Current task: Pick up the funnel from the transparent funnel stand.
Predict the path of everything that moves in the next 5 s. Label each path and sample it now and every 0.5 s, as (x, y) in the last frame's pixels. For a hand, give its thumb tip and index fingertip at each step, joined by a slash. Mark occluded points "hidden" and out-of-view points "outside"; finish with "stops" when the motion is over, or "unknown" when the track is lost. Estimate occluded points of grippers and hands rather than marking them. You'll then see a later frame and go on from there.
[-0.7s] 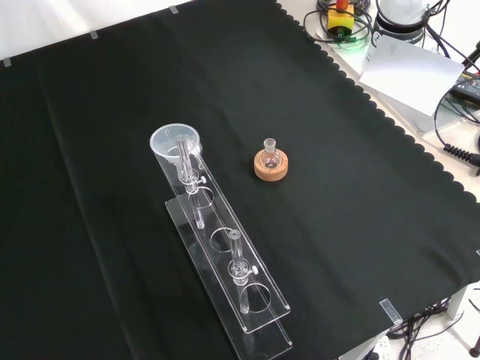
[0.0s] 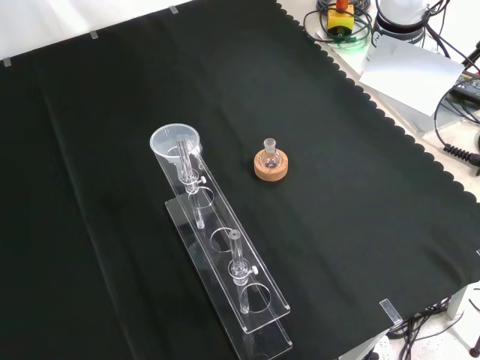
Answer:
five-fingered robot hand: outside outside outside (187, 49)/(133, 43) (191, 91)/(132, 90) (199, 111)/(134, 114) (208, 121)/(137, 129) (217, 132)/(140, 144) (218, 137)/(141, 150) (216, 142)/(140, 155) (215, 146)/(140, 160)

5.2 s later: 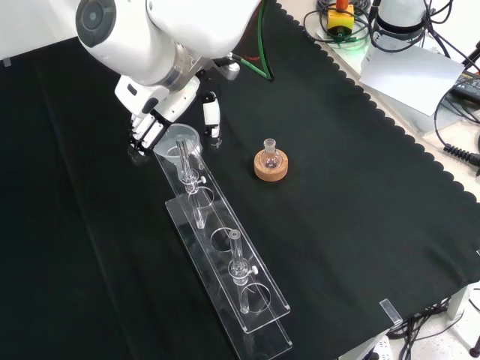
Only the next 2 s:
translucent plastic funnel: (175, 146) (181, 142) (184, 116) (186, 88) (187, 68)
five-fingered robot hand: (215, 147)/(140, 161) (215, 146)/(155, 158) (220, 123)/(156, 131) (225, 99)/(155, 100) (227, 83)/(153, 79)

